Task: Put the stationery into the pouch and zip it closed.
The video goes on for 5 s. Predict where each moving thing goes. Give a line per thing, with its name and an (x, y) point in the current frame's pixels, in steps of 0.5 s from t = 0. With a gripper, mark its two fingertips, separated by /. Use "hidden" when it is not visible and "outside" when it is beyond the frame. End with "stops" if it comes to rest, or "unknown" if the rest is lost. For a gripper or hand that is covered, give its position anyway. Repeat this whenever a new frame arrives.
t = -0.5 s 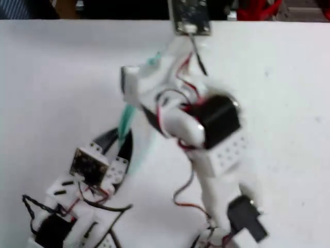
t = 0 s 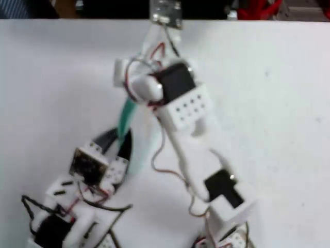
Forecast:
clear pouch with teal trim: (150, 112) (171, 108) (192, 104) (201, 110) (192, 122) (188, 127) stops
left gripper: (119, 128)/(130, 128) (110, 124)/(129, 125) (101, 120)/(127, 123) (98, 117)/(127, 120) (98, 117)/(126, 120) (97, 115)/(116, 118) (96, 114)/(99, 115) (69, 122)/(72, 123) (60, 129)/(63, 129) (79, 133)/(82, 133) (87, 150)/(90, 151)
right gripper: (147, 84)/(158, 78) (182, 77)/(190, 73) (217, 69)/(222, 67) (233, 77)/(240, 75) (220, 99)/(235, 94) (218, 110)/(237, 104) (223, 115)/(244, 109) (231, 138)/(242, 135) (229, 146)/(234, 144) (211, 132)/(216, 130) (199, 159)/(203, 158)

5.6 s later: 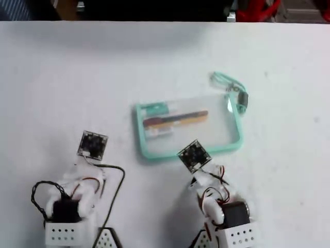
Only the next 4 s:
right gripper: (190, 184)/(194, 182) (198, 182)/(202, 180) stops

